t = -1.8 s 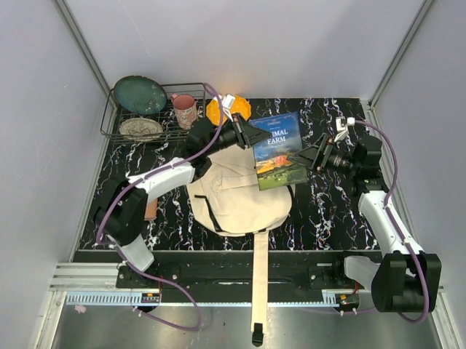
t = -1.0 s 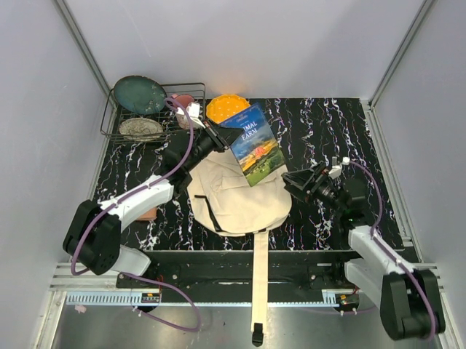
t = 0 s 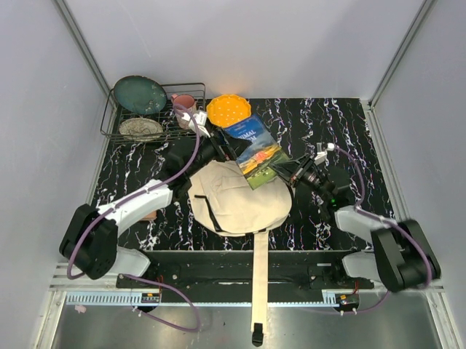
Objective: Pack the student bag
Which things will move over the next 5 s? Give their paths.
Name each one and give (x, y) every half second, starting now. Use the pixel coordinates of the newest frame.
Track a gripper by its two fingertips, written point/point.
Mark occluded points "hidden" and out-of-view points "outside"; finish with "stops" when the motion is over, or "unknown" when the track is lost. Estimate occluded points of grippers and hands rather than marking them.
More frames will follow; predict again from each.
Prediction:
Animal Farm book: (255, 151) (308, 158) (333, 165) (331, 165) (331, 166) (319, 179) (291, 198) (274, 211) (265, 192) (250, 184) (241, 176)
robot's left gripper: (235, 141)/(250, 141) (250, 182)/(271, 198) (265, 202)/(281, 224) (271, 208)/(286, 229) (274, 208)/(276, 210) (266, 186)/(266, 186) (252, 154)/(252, 154) (256, 150)/(256, 150) (258, 154)/(258, 154) (263, 156)/(263, 156) (258, 160)/(258, 160)
robot's right gripper: (270, 164)/(270, 165) (319, 167)/(319, 168) (337, 177)/(338, 178) (336, 178)/(336, 178) (335, 178)/(336, 179) (328, 189)/(329, 190) (304, 209)/(304, 209) (292, 225)/(292, 226) (281, 198)/(281, 199) (260, 200)/(260, 201) (247, 171)/(254, 176)

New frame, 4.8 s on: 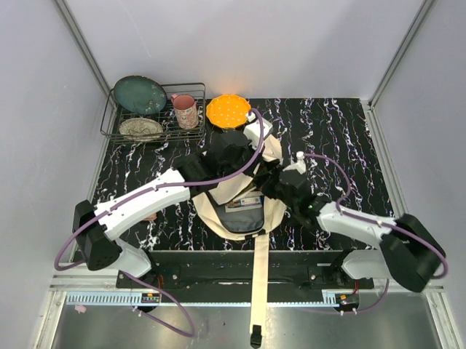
cream backpack: (240, 186) (240, 186) (240, 186) (241, 187) (241, 187) (243, 187) (253, 186) (262, 183) (265, 180) stops
robot's left gripper: (262, 158)/(262, 158) (255, 159)/(255, 159) (249, 168)/(261, 178) (226, 199)/(246, 211) (203, 214)/(225, 216) (203, 223)/(223, 221) (215, 203)/(218, 203) (217, 167)/(236, 168) (233, 183)/(254, 190) (263, 199)/(282, 210) (270, 202)/(288, 213)
robot's right gripper: (253, 178)/(254, 179) (247, 172)/(262, 181) (292, 180)/(308, 187) (301, 166)/(321, 176) (281, 165)/(297, 174) (275, 161)/(281, 166) (295, 176)/(295, 176) (297, 192)/(306, 203) (299, 196)/(303, 199) (292, 206)/(297, 209) (289, 213)/(290, 213)

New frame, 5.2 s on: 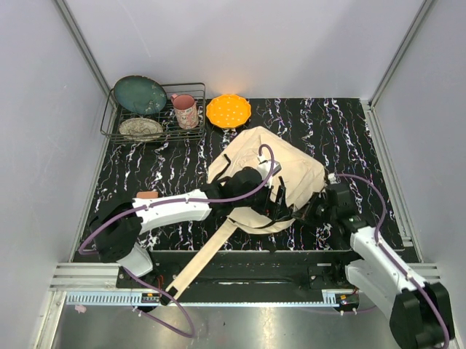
robot's left gripper: (271, 202)/(289, 213) (281, 219)/(295, 228) (293, 214)/(302, 219) (291, 216)/(297, 219) (292, 214)/(295, 216) (296, 215)/(296, 215) (294, 214)/(294, 214) stops
robot's right gripper: (293, 216)/(293, 216) (297, 217)/(297, 217) (298, 218)/(298, 218) (298, 219)/(298, 219) (299, 219)/(299, 219) (299, 219)/(299, 219) (299, 219)/(299, 219) (298, 219)/(299, 219) (299, 197)/(312, 210) (296, 192)/(308, 202) (300, 193)/(300, 193)

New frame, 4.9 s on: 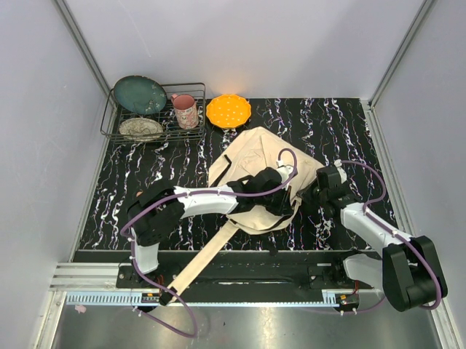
robot's left gripper: (292, 213)/(292, 213) (282, 217)/(282, 217) (273, 214)/(273, 214) (272, 214)/(272, 214) (278, 215)/(278, 215) (279, 217)/(279, 217) (271, 212)/(271, 212) (261, 219)/(261, 219) (265, 218)/(265, 218) stops
robot's right gripper: (299, 194)/(299, 194) (301, 191)/(301, 191) (303, 186)/(303, 186) (297, 174)/(311, 185) (287, 198)/(296, 209) (285, 204)/(285, 204) (288, 202)/(288, 202) (305, 191)/(305, 191) (289, 190)/(301, 203) (273, 201)/(284, 213) (280, 202)/(280, 202)

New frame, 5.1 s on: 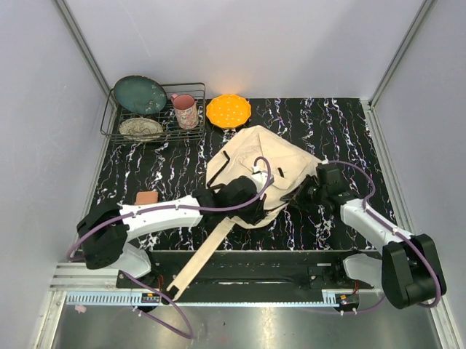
cream backpack: (261, 177) (270, 175) (279, 174) (283, 173) stops
robot's left gripper: (263, 217)/(263, 217) (252, 209)/(252, 209) (243, 218)/(243, 218) (268, 208)/(285, 223) (281, 222)/(301, 236) (285, 209)/(303, 218) (293, 206)/(297, 207) (292, 207)/(292, 207) (281, 213)/(281, 213) (265, 210)/(265, 210) (251, 211)/(251, 211)
robot's right gripper: (284, 199)/(284, 199) (294, 194)/(294, 194) (312, 181)/(316, 186) (309, 187)/(316, 196) (308, 187)/(316, 195) (309, 187)/(316, 195) (308, 188)/(315, 196) (314, 195)/(314, 195) (307, 199)/(307, 199) (316, 196)/(316, 196) (313, 185)/(327, 200)

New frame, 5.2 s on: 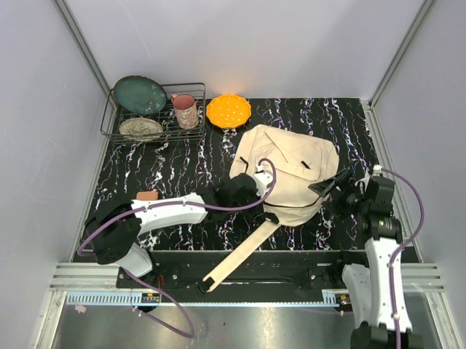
cream backpack: (285, 174) (286, 178) (287, 180) (286, 177) (286, 175) (286, 173) (287, 175) (291, 177) stops
robot's left gripper: (263, 211)/(263, 211) (279, 214)/(279, 214) (287, 218)/(287, 218) (285, 216)/(285, 216) (265, 202)/(265, 202) (258, 202)/(258, 202) (279, 213)/(279, 213) (296, 220)/(296, 220) (283, 216)/(283, 216) (267, 202)/(267, 202) (264, 203)/(264, 204)
robot's right gripper: (311, 187)/(322, 202) (304, 199)/(308, 218) (303, 198)/(305, 209) (308, 197)/(308, 197) (311, 191)/(311, 191) (313, 181)/(321, 191) (306, 193)/(312, 210) (305, 200)/(307, 208) (308, 206)/(308, 206) stops

